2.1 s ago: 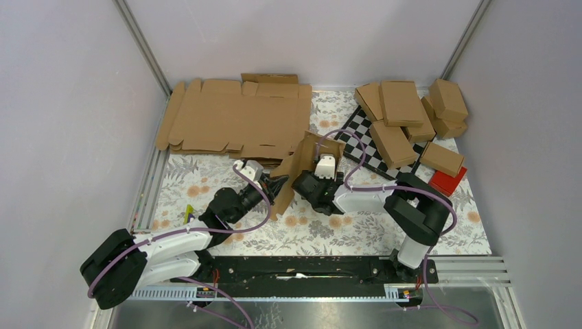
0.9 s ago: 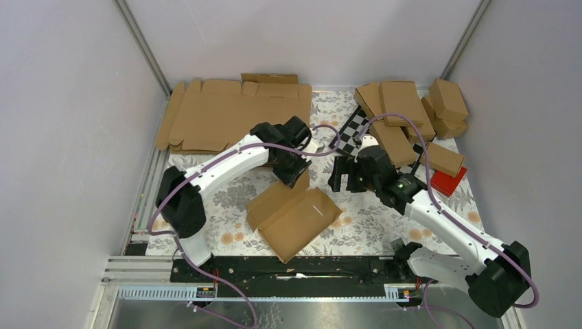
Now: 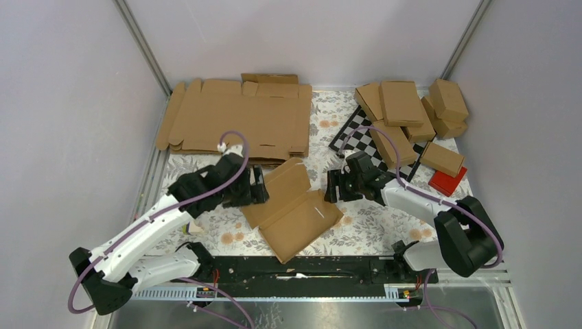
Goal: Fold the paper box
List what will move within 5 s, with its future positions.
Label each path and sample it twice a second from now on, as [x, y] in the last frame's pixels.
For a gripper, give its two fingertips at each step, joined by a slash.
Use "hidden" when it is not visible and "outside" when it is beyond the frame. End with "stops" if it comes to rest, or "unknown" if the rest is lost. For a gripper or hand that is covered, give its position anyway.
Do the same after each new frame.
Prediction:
brown cardboard box: [291, 209] [295, 197] [302, 181] [304, 186] [301, 189] [298, 189] [297, 190] stops
robot's left gripper: [244, 200]/[267, 196] [247, 214]/[269, 207] [260, 219]/[274, 214] [267, 209]/[276, 207] [270, 212]/[270, 212] [266, 212]/[266, 212] stops
robot's right gripper: [325, 198]/[341, 196] [333, 197]/[333, 197] [345, 194]/[345, 194] [345, 201]/[345, 201] [342, 203]/[344, 203] [338, 199]/[353, 199] [339, 198]/[352, 198] [335, 200]/[347, 200] [336, 197]/[344, 197] [324, 197]/[334, 197] [322, 205]/[331, 206]

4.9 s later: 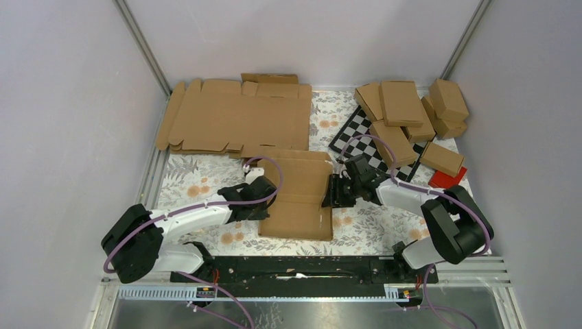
robot's right gripper: [322, 205]/[331, 206] [319, 205]/[333, 207] [330, 221]/[345, 222] [336, 228]/[345, 228] [325, 219]/[336, 219] [323, 216]/[330, 215] [314, 214]/[323, 214] [314, 214]/[323, 213] [316, 214]/[324, 214] [324, 208]/[324, 208] [321, 203]/[327, 202]

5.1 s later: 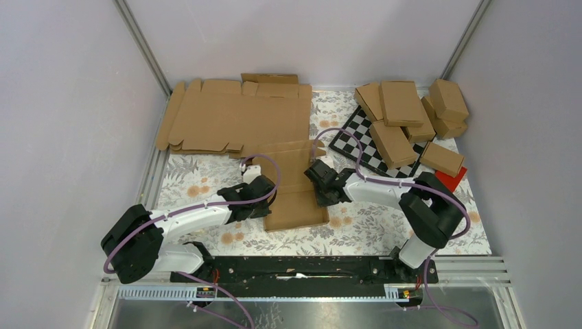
brown cardboard box: [292, 185] [293, 184] [293, 184] [293, 184] [294, 184] [292, 183] [290, 182] [309, 174] [317, 180] [319, 195] [323, 202]
robot's left gripper: [264, 209]/[264, 209] [266, 208]/[266, 208] [258, 209]/[272, 207] [247, 198]/[272, 195] [244, 172]/[263, 168] [252, 161]/[266, 159] [259, 157]/[259, 157] [279, 152]/[279, 152] [292, 156]/[292, 156] [289, 176]/[289, 176] [292, 186]/[292, 186]
robot's right gripper: [321, 202]/[326, 201] [326, 200]/[326, 200] [320, 202]/[328, 200] [311, 195]/[334, 189] [318, 155]/[341, 152] [311, 147]/[329, 142] [316, 151]/[316, 151] [336, 137]/[336, 137] [353, 156]/[353, 156] [349, 170]/[349, 170] [344, 177]/[357, 177]

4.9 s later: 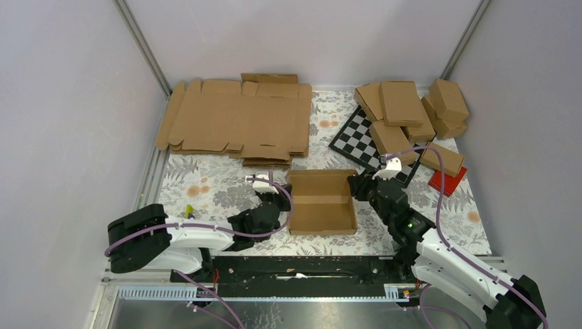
brown cardboard box: [322, 202] [326, 205] [328, 209] [330, 213] [330, 213] [330, 214] stops
robot's left gripper: [290, 184]/[290, 184] [293, 189]/[293, 189] [295, 193]/[295, 193] [298, 200]/[298, 200] [289, 203]/[304, 208] [276, 204]/[298, 210] [278, 213]/[299, 210] [286, 222]/[306, 220] [289, 230]/[301, 229] [291, 232]/[300, 232] [294, 232]/[300, 232]
robot's right gripper: [348, 177]/[354, 177] [336, 166]/[361, 167] [339, 168]/[365, 176] [346, 190]/[367, 198] [348, 191]/[361, 196] [349, 193]/[362, 198] [350, 209]/[364, 213] [350, 219]/[367, 224] [346, 222]/[370, 229] [346, 213]/[372, 218] [350, 220]/[369, 224]

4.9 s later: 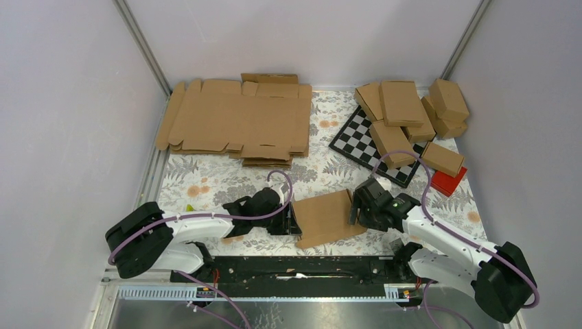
robot's left gripper: [294, 232]/[300, 232] [287, 227]/[299, 227] [289, 222]/[302, 222] [292, 224]/[299, 224] [296, 221]/[296, 221] [297, 211]/[297, 211] [296, 209]/[298, 209] [302, 190]/[304, 190] [278, 175]/[291, 176] [265, 211]/[284, 211] [281, 244]/[287, 244]
robot's right gripper: [350, 221]/[370, 225] [347, 212]/[368, 215] [342, 199]/[361, 201] [339, 204]/[355, 206] [341, 205]/[353, 207] [348, 207]/[360, 210] [348, 212]/[357, 215] [341, 209]/[359, 218] [342, 195]/[364, 201] [334, 195]/[355, 195] [338, 198]/[350, 198]

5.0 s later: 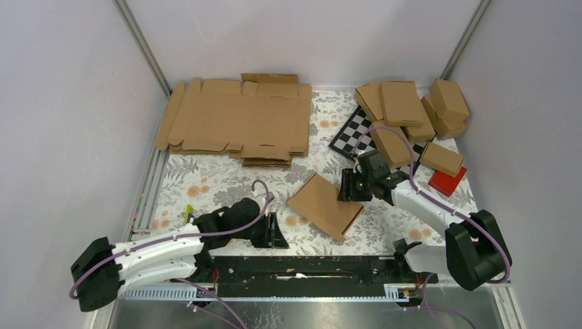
brown cardboard box: [325, 207] [324, 207] [319, 207] [319, 207] [325, 193] [331, 190] [337, 186] [334, 191] [331, 192] [330, 193] [337, 190]
robot's left gripper: [282, 245]/[288, 245] [290, 239]/[293, 239] [288, 239]/[291, 238] [287, 237]/[287, 237] [295, 230]/[295, 230] [321, 207]/[321, 207] [328, 205]/[328, 205] [330, 212]/[330, 212] [327, 206]/[328, 206] [326, 203]/[327, 203] [333, 198]/[334, 198]
robot's right gripper: [338, 198]/[350, 198] [338, 195]/[350, 195] [338, 194]/[343, 194] [339, 194]/[342, 194] [345, 193]/[345, 193] [344, 200]/[344, 200] [341, 203]/[341, 203] [339, 208]/[340, 208] [343, 198]/[346, 198] [335, 185]/[352, 186] [328, 194]/[347, 192]

